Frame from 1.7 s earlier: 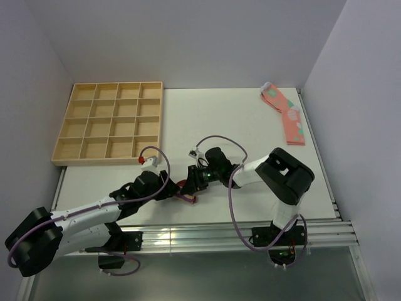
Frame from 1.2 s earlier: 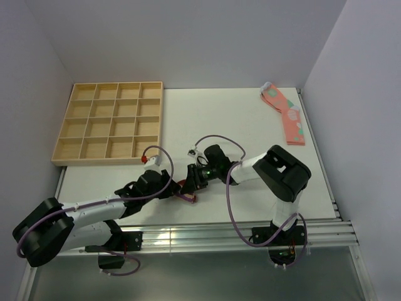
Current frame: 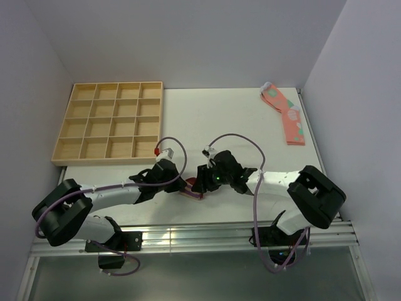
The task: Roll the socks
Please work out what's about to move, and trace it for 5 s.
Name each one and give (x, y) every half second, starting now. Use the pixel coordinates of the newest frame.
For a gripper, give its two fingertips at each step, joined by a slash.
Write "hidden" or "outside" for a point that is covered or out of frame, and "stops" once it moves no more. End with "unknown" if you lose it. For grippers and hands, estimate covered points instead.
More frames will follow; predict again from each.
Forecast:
robot's left gripper: (184, 184)/(184, 184) (186, 183)/(186, 183) (189, 182)/(189, 182) (190, 181)/(190, 181) (188, 179)/(188, 179) (187, 179)/(187, 179) (190, 179)/(190, 179) (191, 179)/(191, 179) (192, 178)/(193, 178) (192, 179)/(193, 179) (187, 180)/(190, 179)
robot's right gripper: (192, 189)/(199, 187) (193, 193)/(201, 189) (193, 191)/(202, 187) (194, 190)/(197, 189) (192, 188)/(195, 188) (191, 187)/(196, 187) (195, 187)/(202, 186) (197, 182)/(206, 180) (196, 187)/(205, 183) (197, 188)/(203, 186) (196, 188)/(202, 187)

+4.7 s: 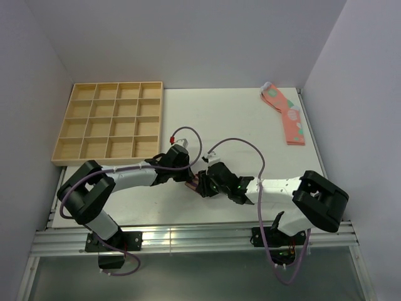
striped maroon socks: (197, 184) (193, 184) (188, 184) (185, 183) (185, 182) (186, 182) (188, 183) (189, 186) (189, 189) (184, 192) (181, 193)
robot's left gripper: (192, 178)/(193, 178) (182, 182)/(188, 180) (168, 186)/(181, 182) (169, 193)/(182, 188) (168, 189)/(180, 183) (174, 185)/(184, 178) (179, 182)/(187, 175) (180, 183)/(188, 176) (180, 184)/(188, 178) (177, 185)/(183, 180) (175, 186)/(180, 182)
robot's right gripper: (197, 188)/(203, 186) (195, 188)/(200, 188) (189, 188)/(193, 188) (187, 186)/(191, 187) (187, 186)/(191, 187) (188, 186)/(191, 187) (188, 187)/(191, 188) (189, 190)/(192, 192) (189, 191)/(191, 193) (182, 191)/(183, 195) (179, 193)/(181, 197)

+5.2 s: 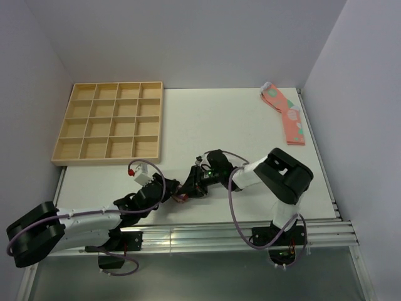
striped maroon socks: (180, 193) (177, 190) (167, 178) (149, 149) (147, 142) (147, 143) (148, 144) stops
robot's left gripper: (173, 186)/(178, 182) (170, 183)/(175, 180) (162, 171)/(166, 167) (141, 143)/(145, 138) (142, 136)/(145, 132) (143, 138)/(146, 134) stops
robot's right gripper: (178, 192)/(181, 196) (179, 187)/(186, 191) (187, 183)/(196, 186) (195, 176)/(203, 178) (196, 175)/(205, 175) (177, 148)/(186, 148) (157, 134)/(166, 132) (150, 132)/(157, 128) (148, 138)/(154, 134) (147, 143)/(153, 138) (145, 146)/(151, 141)

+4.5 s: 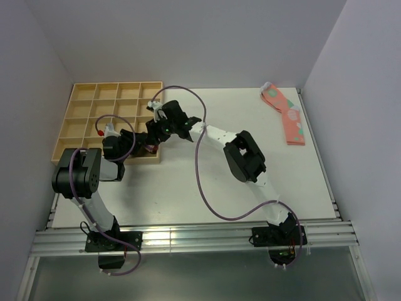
robot's left gripper: (144, 138)/(147, 134) (145, 138)/(147, 134) (145, 138)/(147, 134) (145, 138)/(148, 134) (146, 139)/(148, 134) (146, 139)/(149, 135) (146, 139)/(149, 135) (146, 139)/(149, 135) (142, 142)/(147, 136) (139, 142)/(146, 133) (137, 143)/(144, 132)
robot's right gripper: (146, 143)/(153, 138) (145, 146)/(151, 141) (148, 144)/(149, 143) (146, 147)/(150, 143) (147, 148)/(152, 143) (148, 148)/(153, 143) (148, 148)/(153, 144) (149, 148)/(152, 145) (148, 149)/(152, 146) stops

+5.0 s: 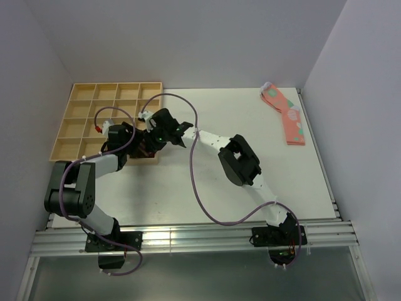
robot's left gripper: (137, 143)/(144, 132) (132, 143)/(140, 131) (129, 144)/(136, 132) (127, 146)/(132, 135) (121, 151)/(125, 141) (121, 159)/(124, 150) (121, 159)/(123, 149) (121, 161)/(124, 151) (122, 161)/(124, 151) (124, 160)/(126, 153) (131, 154)/(131, 152)
robot's right gripper: (147, 151)/(150, 148) (147, 152)/(150, 149) (147, 152)/(149, 149) (147, 153)/(149, 150) (147, 157)/(149, 154) (146, 158)/(148, 154) (147, 159)/(148, 155) stops

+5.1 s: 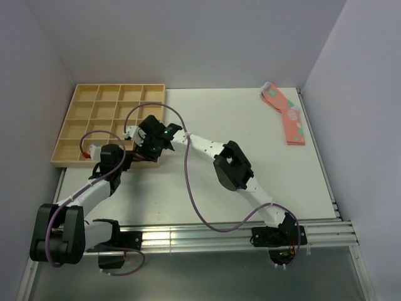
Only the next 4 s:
robot's left gripper: (131, 154)/(132, 151) (133, 153)/(133, 153) (134, 153)/(134, 153) (133, 153)/(133, 153) (133, 154)/(133, 154) (132, 153)/(132, 153) (125, 140)/(125, 139) (128, 149)/(131, 147) (129, 155)/(133, 154)
robot's right gripper: (148, 161)/(151, 154) (148, 161)/(151, 154) (149, 161)/(152, 153) (150, 161)/(153, 153) (150, 158)/(154, 150) (148, 146)/(155, 139) (155, 142)/(164, 136) (197, 160)/(209, 156) (220, 164)/(237, 163)

